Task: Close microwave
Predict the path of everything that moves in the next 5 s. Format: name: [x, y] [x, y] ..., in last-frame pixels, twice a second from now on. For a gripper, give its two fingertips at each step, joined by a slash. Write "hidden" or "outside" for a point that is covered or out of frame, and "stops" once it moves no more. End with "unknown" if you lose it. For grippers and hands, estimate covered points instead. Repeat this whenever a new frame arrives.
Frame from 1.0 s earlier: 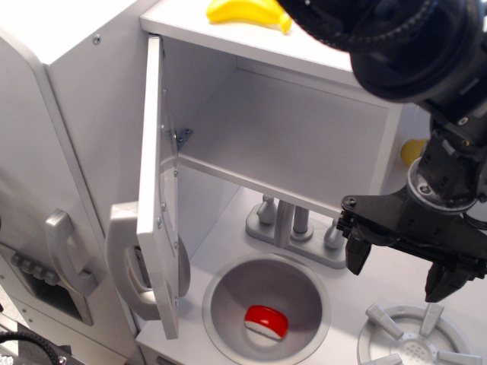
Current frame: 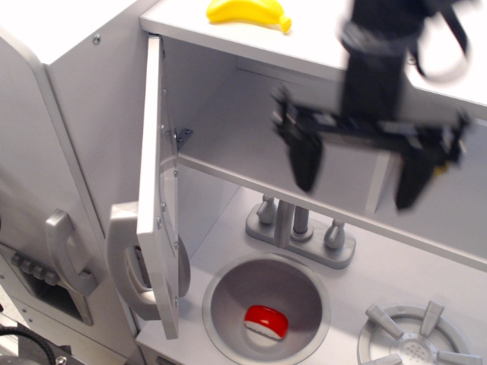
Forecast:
white microwave door with gray handle: [157, 198] [157, 198] [157, 198] [167, 195] [217, 183] [252, 157] [252, 157] [253, 156] [263, 147] [271, 133] [272, 128]
black two-finger gripper: [305, 190]/[403, 208] [187, 117]/[276, 123] [111, 147]/[190, 155] [131, 168]/[211, 176] [205, 181]/[289, 186] [267, 165]/[358, 169] [193, 206]/[274, 224] [191, 180]/[263, 197] [204, 153]/[272, 167] [231, 136]/[298, 147] [254, 129]/[321, 141]

